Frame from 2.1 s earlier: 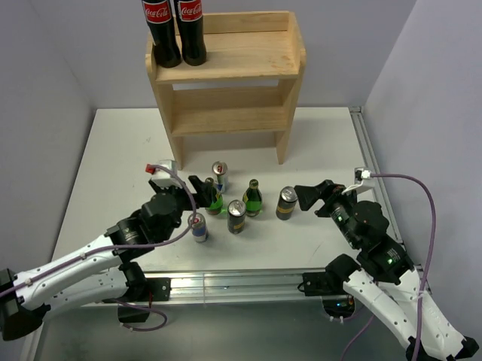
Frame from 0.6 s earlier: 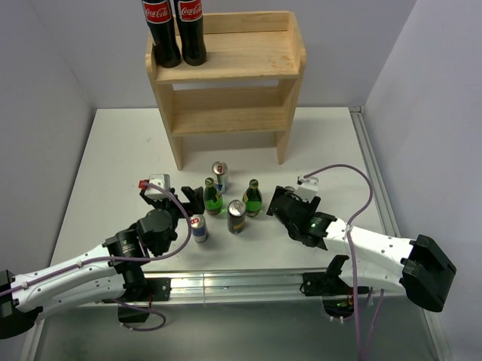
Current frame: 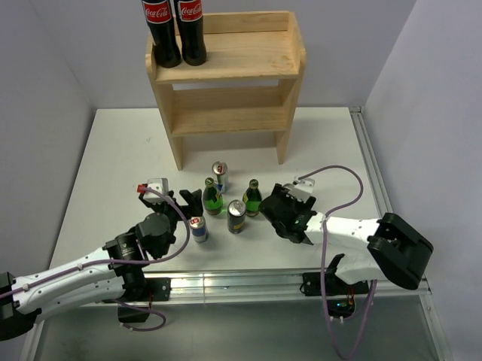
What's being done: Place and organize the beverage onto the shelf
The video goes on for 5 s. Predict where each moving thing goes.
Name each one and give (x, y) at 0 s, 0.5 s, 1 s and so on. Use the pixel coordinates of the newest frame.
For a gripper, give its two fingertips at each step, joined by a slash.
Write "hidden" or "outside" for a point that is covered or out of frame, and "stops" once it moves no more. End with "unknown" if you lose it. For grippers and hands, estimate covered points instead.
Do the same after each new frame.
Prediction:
black can with yellow band: (286, 201) (288, 160) (290, 117) (291, 46) (287, 44) (291, 42) (291, 39) (289, 36) (287, 37) (286, 40) (285, 45)
robot's right gripper: (277, 196)/(299, 205) (281, 197)/(297, 202) (275, 111)/(297, 118) (274, 40)/(302, 45) (278, 46)/(302, 48) (280, 42)/(303, 47) (279, 40)/(310, 48) (277, 41)/(308, 49) (272, 44)/(304, 50) (268, 51)/(301, 52) (267, 65)/(300, 65)

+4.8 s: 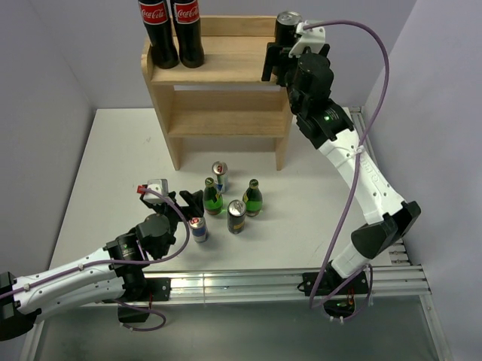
black can with yellow band: (236, 217) (236, 217) (236, 217) (236, 217) (236, 216) (236, 216) (234, 214) (234, 211) (226, 206) (231, 130) (234, 91)
robot's right gripper: (267, 58)/(300, 58) (268, 78)/(301, 77) (255, 164)/(283, 158) (230, 242)/(254, 231) (228, 238)/(252, 230) (223, 224)/(246, 217) (221, 218)/(240, 213) (224, 219)/(240, 214) (218, 216)/(235, 210) (211, 145)/(234, 140) (229, 79)/(253, 78)

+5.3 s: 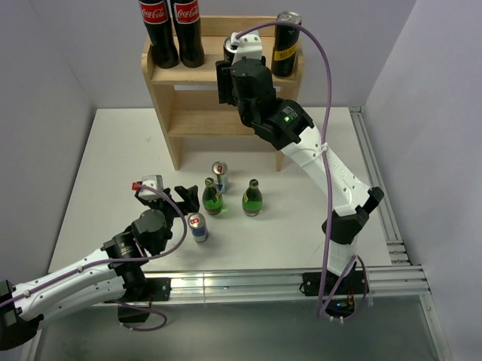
black can with yellow band: (236, 65) (246, 57) (254, 48) (256, 41) stops
robot's left gripper: (169, 188)/(195, 186) (170, 189)/(196, 186) (170, 189)/(196, 186) (170, 189)/(196, 186) (170, 189)/(196, 186) (170, 189)/(196, 186) (170, 189)/(196, 186) (172, 191)/(199, 189) (173, 191)/(199, 189) (176, 192)/(202, 191) (178, 192)/(204, 191)
robot's right gripper: (225, 81)/(248, 78) (234, 70)/(257, 69) (242, 57)/(264, 58) (236, 58)/(263, 60) (234, 59)/(263, 62) (235, 71)/(265, 74) (238, 157)/(266, 155) (252, 210)/(278, 209) (242, 206)/(266, 206) (237, 196)/(259, 198) (241, 192)/(261, 195)

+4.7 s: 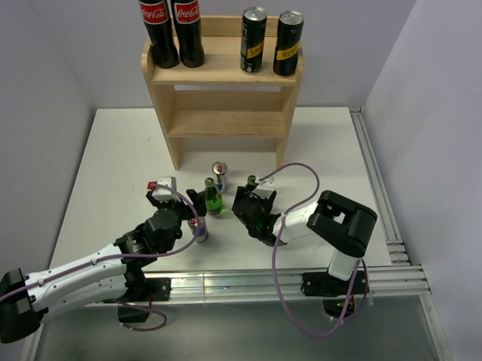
green glass bottle: (251, 196) (252, 190) (252, 177) (262, 135) (259, 118) (261, 112) (262, 110) (264, 108) (268, 109) (270, 109) (265, 107)
robot's right gripper: (239, 194)/(260, 197) (241, 194)/(261, 196) (241, 181)/(264, 182) (255, 137)/(279, 141) (253, 123)/(276, 126) (255, 113)/(277, 117) (256, 110)/(277, 116) (255, 106)/(280, 115) (258, 107)/(284, 116) (257, 111)/(284, 120) (254, 109)/(276, 116)

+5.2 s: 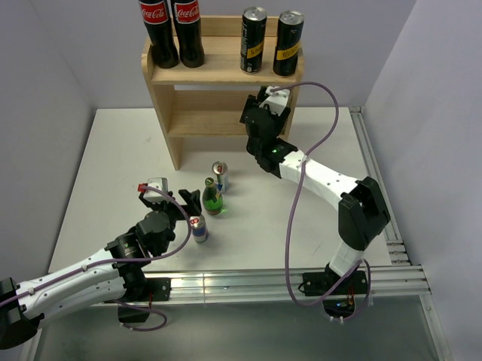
blue and silver Red Bull can: (198, 228) (198, 228) (198, 228) (198, 228) (198, 228) (197, 228) (194, 223) (193, 221) (193, 211) (193, 194) (186, 156)
robot's left gripper: (172, 192)/(198, 190) (172, 192)/(198, 190) (172, 192)/(197, 190) (172, 192)/(197, 190) (179, 203)/(204, 202) (189, 222)/(214, 222) (188, 227)/(213, 222) (192, 227)/(204, 224) (191, 223)/(206, 220) (188, 198)/(205, 196) (180, 160)/(197, 160)
robot's right gripper: (253, 107)/(275, 114) (251, 110)/(277, 118) (252, 121)/(278, 127) (252, 134)/(278, 137) (262, 171)/(289, 173) (272, 182)/(298, 185) (275, 184)/(300, 188) stops

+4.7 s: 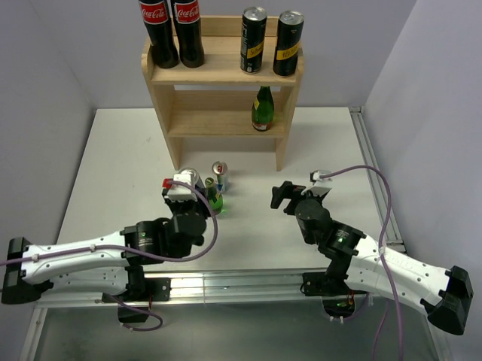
blue and silver Red Bull can: (191, 186) (181, 131) (177, 113) (182, 108) stops
robot's left gripper: (188, 189)/(206, 189) (179, 137)/(195, 136) (174, 123)/(189, 121) (179, 117)/(193, 115) (175, 118)/(201, 115) (177, 126)/(205, 122) (187, 177)/(212, 178) (198, 180)/(222, 181) (193, 181)/(217, 182) (197, 185)/(221, 186) (200, 201)/(223, 203)

